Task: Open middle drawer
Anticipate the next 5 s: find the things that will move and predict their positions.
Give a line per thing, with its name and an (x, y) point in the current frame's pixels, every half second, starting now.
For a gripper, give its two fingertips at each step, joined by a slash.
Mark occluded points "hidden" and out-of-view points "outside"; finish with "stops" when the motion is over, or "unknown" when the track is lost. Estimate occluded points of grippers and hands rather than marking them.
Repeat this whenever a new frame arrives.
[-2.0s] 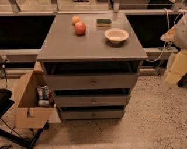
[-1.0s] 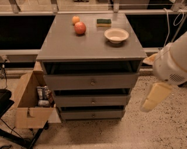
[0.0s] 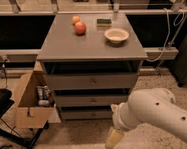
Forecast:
robot gripper: (108, 147)/(112, 106) (107, 146)/(112, 106) (105, 144)/(112, 106) (102, 140)/(109, 107) (101, 132)/(106, 104) (101, 126)/(105, 101) (103, 123)/(106, 98) (101, 122)/(105, 97) (101, 120)/(104, 96) (102, 117)/(104, 94) (105, 115)/(105, 93)

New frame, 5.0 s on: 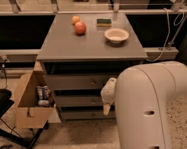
robot gripper: (105, 115)/(105, 93) (105, 115)/(105, 93) (104, 113)/(103, 93) (104, 109)/(103, 95) (103, 106)/(103, 97) (103, 103)/(103, 99) (103, 103)/(103, 100) (103, 103)/(103, 100) (103, 104)/(103, 99) (103, 107)/(103, 98) (103, 112)/(103, 97)

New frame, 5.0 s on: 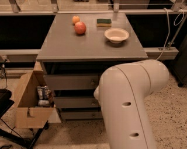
gray drawer with round knob: (93, 100) (93, 103) (93, 104) (93, 105) (93, 106) (93, 106) (93, 107) (93, 107) (92, 109) (93, 110) (93, 111)
robot gripper: (103, 112)/(103, 97) (104, 113)/(103, 102) (104, 111)/(104, 106) (104, 112)/(104, 108) (104, 114)/(104, 109) (104, 119)/(103, 106) (103, 125)/(103, 104) (102, 129)/(103, 107) (99, 132)/(100, 116) (99, 130)/(100, 118) (100, 129)/(100, 120)

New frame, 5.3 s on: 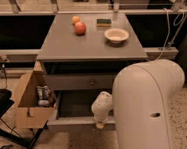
robot gripper: (100, 128)/(100, 122) (99, 132)/(100, 119) (98, 136)/(99, 117) (98, 139)/(99, 115) (99, 140)/(100, 114) (99, 145)/(100, 125) (99, 143)/(99, 131) (100, 140)/(99, 133) stops

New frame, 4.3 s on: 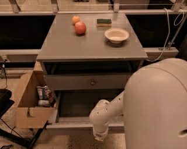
robot gripper: (100, 140)/(99, 134) (100, 140)/(99, 134) (99, 143)/(99, 132) (98, 146)/(99, 129) (97, 148)/(99, 126) (98, 148)/(99, 126) (99, 145)/(99, 130) (99, 141)/(99, 133) stops

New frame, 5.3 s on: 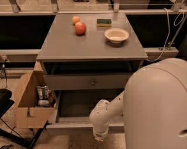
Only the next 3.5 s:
robot gripper: (100, 140)/(99, 134) (99, 143)/(99, 131) (98, 147)/(99, 127) (97, 148)/(99, 125) stops

